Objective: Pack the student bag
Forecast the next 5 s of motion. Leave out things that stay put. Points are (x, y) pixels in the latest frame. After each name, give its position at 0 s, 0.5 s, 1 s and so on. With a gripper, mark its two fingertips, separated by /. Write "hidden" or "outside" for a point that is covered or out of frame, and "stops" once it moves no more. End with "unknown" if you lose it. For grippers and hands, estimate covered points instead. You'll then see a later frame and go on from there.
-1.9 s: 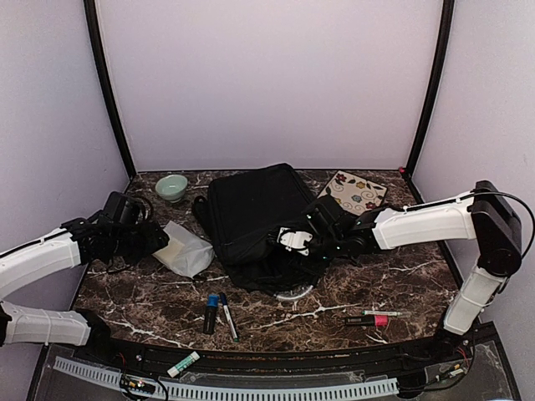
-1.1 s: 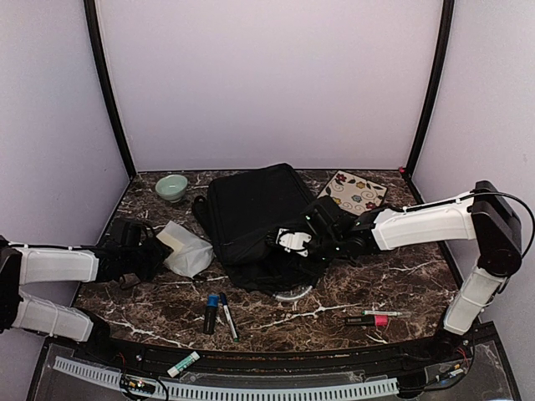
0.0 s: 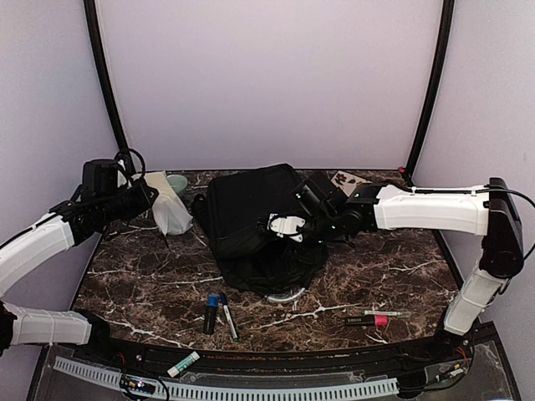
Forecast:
white translucent pouch: (168, 206) (202, 236) (235, 257) (267, 260) (297, 249) (303, 238) (293, 240) (276, 236) (270, 235) (274, 238) hidden
robot's left gripper: (156, 194)/(157, 193) (198, 225)/(199, 225) (235, 262)/(235, 263) (265, 262)/(265, 262) (298, 248)/(298, 248) (301, 226)/(301, 227) (289, 239)/(288, 240) (273, 223)/(273, 223) (277, 231)/(277, 232) (284, 247)/(286, 261) (286, 253)/(291, 276)
robot's right gripper: (285, 258)/(288, 242) (287, 249)/(292, 233) (280, 232)/(287, 219) (277, 226)/(284, 216) (274, 223)/(280, 213) (273, 223)/(280, 214) (272, 222)/(279, 213) (270, 222)/(276, 213) (272, 225)/(278, 216) (272, 227)/(278, 218) (275, 229)/(281, 219)

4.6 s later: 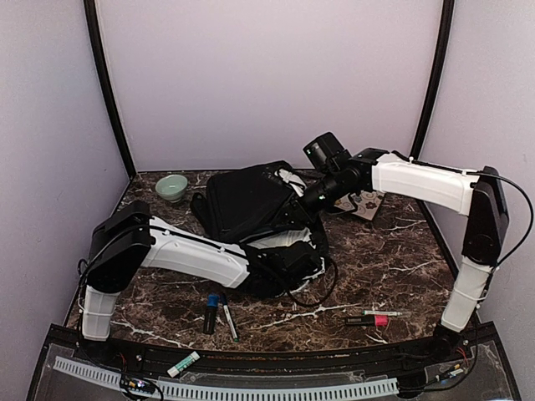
robot's left gripper: (286, 251)/(288, 266) (287, 254)/(292, 277) (283, 262)/(284, 268) (276, 244)/(278, 248) (291, 251)/(295, 265) (251, 234)/(259, 244) (197, 247)/(210, 250) (210, 253)/(223, 257) (213, 255)/(225, 260) (217, 256)/(225, 261) (220, 256)/(226, 261)
robot's right gripper: (273, 227)/(279, 218) (275, 229)/(281, 219) (275, 229)/(280, 220) (280, 223)/(286, 213) (278, 226)/(283, 217) (285, 241)/(288, 231) (308, 281)/(307, 269) (324, 284)/(317, 268) (270, 220)/(271, 208) (261, 236)/(267, 228) (260, 236)/(266, 228)

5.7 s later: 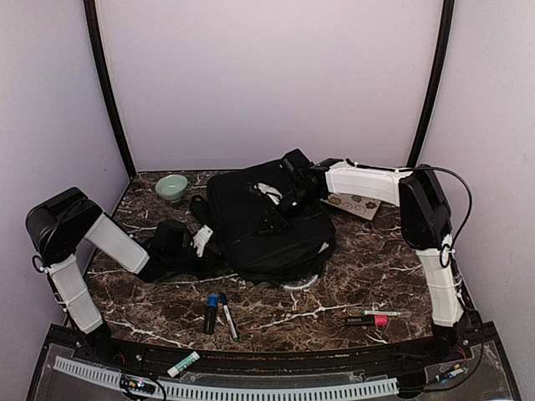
robot's left gripper: (223, 259)/(223, 259) (215, 258)/(216, 258) (230, 282)/(230, 282) (260, 287)/(260, 287) (281, 288)/(285, 295) (253, 258)/(262, 277) (250, 263)/(256, 284) (267, 261)/(268, 262) (278, 258)/(279, 258) (283, 258)/(284, 258) (285, 257)/(286, 258)
robot's right gripper: (257, 234)/(263, 227) (226, 232)/(234, 226) (222, 232)/(230, 227) (221, 231)/(229, 226) (231, 226)/(240, 222) (277, 218)/(286, 209) (310, 265)/(317, 253) (315, 272)/(320, 259) (308, 270)/(315, 259) (297, 265)/(306, 255) (296, 258)/(302, 254)

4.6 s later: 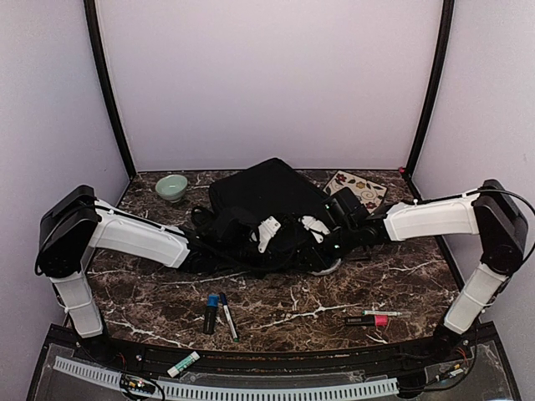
robot's left gripper: (284, 258)/(284, 258) (285, 257)/(286, 258) (284, 258)/(285, 259) (284, 259)/(285, 259) (286, 257)/(287, 258) (288, 256)/(288, 257) (285, 256)/(291, 261) (278, 262)/(284, 275) (274, 256)/(279, 272) (281, 263)/(282, 265) (291, 255)/(292, 256)
robot's right gripper: (296, 265)/(305, 255) (297, 256)/(300, 254) (306, 259)/(307, 259) (309, 267)/(313, 261) (295, 261)/(303, 251) (296, 257)/(299, 253) (305, 264)/(305, 264) (308, 273)/(308, 272) (316, 273)/(319, 268) (323, 249)/(327, 245) (322, 232)/(329, 227)

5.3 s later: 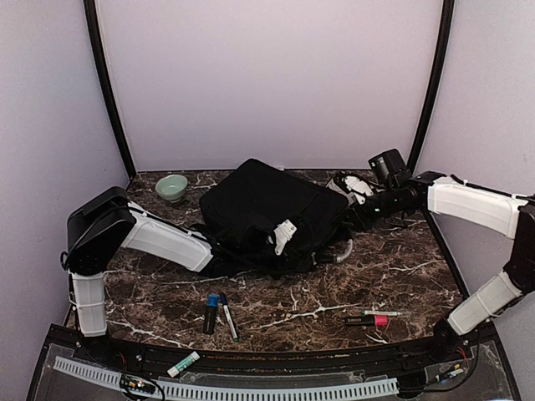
robot's left gripper: (298, 257)/(299, 258) (302, 255)/(303, 256) (305, 252)/(306, 252) (306, 249)/(307, 249) (306, 248)/(307, 248) (304, 249)/(305, 249) (294, 254)/(295, 255) (295, 256)/(296, 256) (309, 251)/(309, 251) (313, 248)/(314, 248) (314, 247)/(315, 247)
robot's right gripper: (339, 223)/(348, 215) (318, 259)/(324, 250) (325, 259)/(332, 250) (320, 261)/(327, 252) (318, 253)/(321, 251) (325, 255)/(326, 254) (348, 246)/(348, 246) (331, 253)/(335, 248) (319, 258)/(326, 252) (315, 258)/(320, 254) (321, 255)/(323, 254)

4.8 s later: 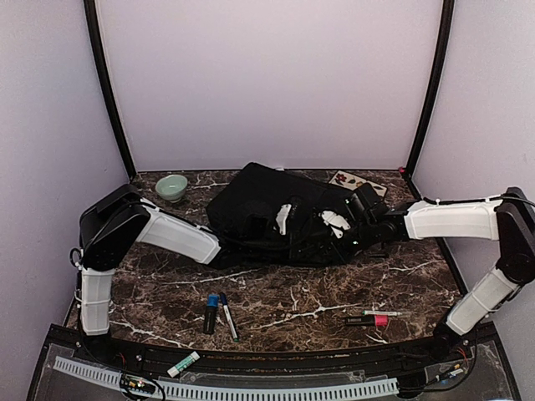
black backpack: (280, 217) (280, 217) (280, 217) (280, 217) (280, 217) (280, 218) (281, 219) (281, 220) (278, 222) (272, 229) (265, 233)
robot's left gripper: (314, 246)/(315, 246) (313, 249)/(314, 250) (313, 250)/(314, 250) (314, 252)/(314, 252) (310, 250)/(317, 254) (299, 246)/(314, 270) (308, 254)/(310, 260) (306, 259)/(307, 260) (297, 262)/(298, 264) (271, 267)/(272, 269) (242, 240)/(255, 262)
robot's right gripper: (321, 254)/(323, 253) (322, 257)/(323, 257) (322, 258)/(324, 256) (323, 257)/(324, 257) (328, 258)/(329, 258) (329, 260)/(330, 260) (333, 259)/(333, 259) (344, 258)/(344, 258) (354, 254)/(354, 254) (358, 248)/(359, 248) (338, 250)/(338, 250)

